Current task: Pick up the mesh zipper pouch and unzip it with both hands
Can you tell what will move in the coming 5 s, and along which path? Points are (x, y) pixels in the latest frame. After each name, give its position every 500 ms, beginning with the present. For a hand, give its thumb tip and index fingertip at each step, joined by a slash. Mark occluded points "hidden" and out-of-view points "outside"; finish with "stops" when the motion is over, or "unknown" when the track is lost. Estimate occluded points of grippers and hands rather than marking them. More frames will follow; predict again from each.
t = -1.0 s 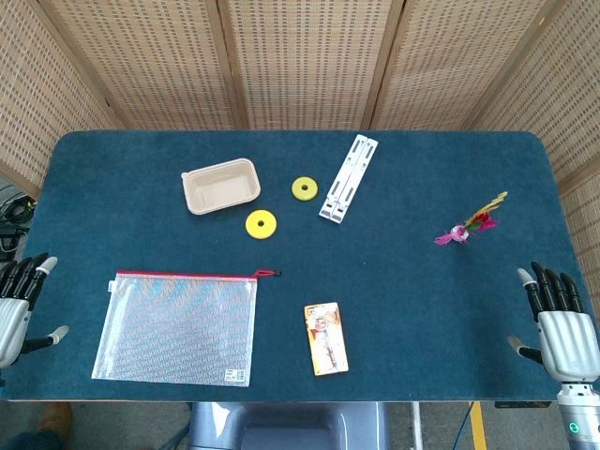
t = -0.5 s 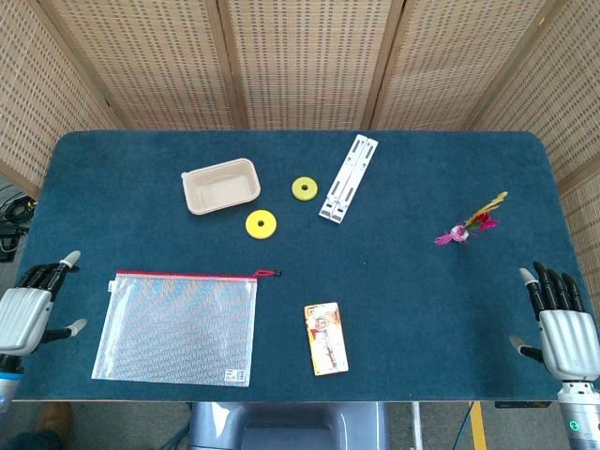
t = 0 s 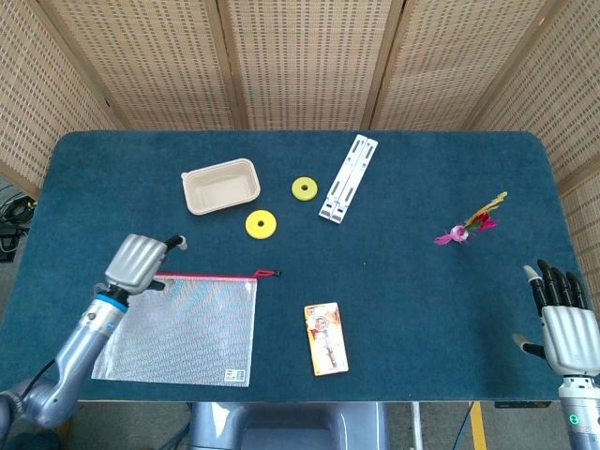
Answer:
mesh pouch with red zipper: (178, 328) (178, 328) (178, 328) (178, 328) (178, 328) (178, 328) (196, 319) (234, 299) (257, 290) (267, 287) (273, 285)
left robot hand: (164, 286)/(184, 247) (245, 274)/(256, 252) (266, 277)/(275, 261) (268, 279)/(276, 266) (268, 278)/(273, 268) (268, 275)/(273, 266) (276, 262)/(281, 253) (297, 240)/(301, 232) (316, 232)/(320, 224) (324, 232)/(328, 223) (326, 234)/(330, 224)
right robot hand: (516, 336)/(526, 267) (521, 333)/(534, 265) (525, 333)/(539, 264) (527, 333)/(542, 264) (528, 332)/(544, 264) (526, 333)/(541, 265) (500, 327)/(508, 257) (452, 295)/(453, 231) (386, 282)/(382, 232) (343, 275)/(344, 232) (327, 265)/(331, 229)

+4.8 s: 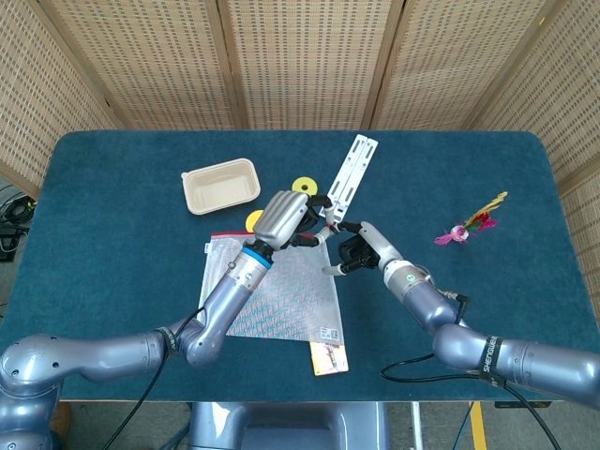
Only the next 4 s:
mesh pouch with red zipper: (270, 286) (276, 284) (284, 282) (297, 281) (302, 274) (310, 254) (318, 241) (322, 238) (311, 245)
left robot hand: (326, 233)/(330, 223) (325, 237)/(329, 226) (319, 239)/(324, 227) (298, 233)/(303, 223) (279, 228)/(284, 218) (244, 221)/(249, 211) (216, 217)/(221, 206) (204, 216)/(207, 199) (205, 218)/(208, 176)
right robot hand: (325, 270)/(331, 229) (328, 257)/(331, 230) (332, 247)/(332, 232) (333, 243)/(336, 231) (336, 234)/(339, 219) (359, 216)/(365, 199) (381, 207)/(389, 190) (392, 208)/(401, 185) (382, 221)/(395, 176)

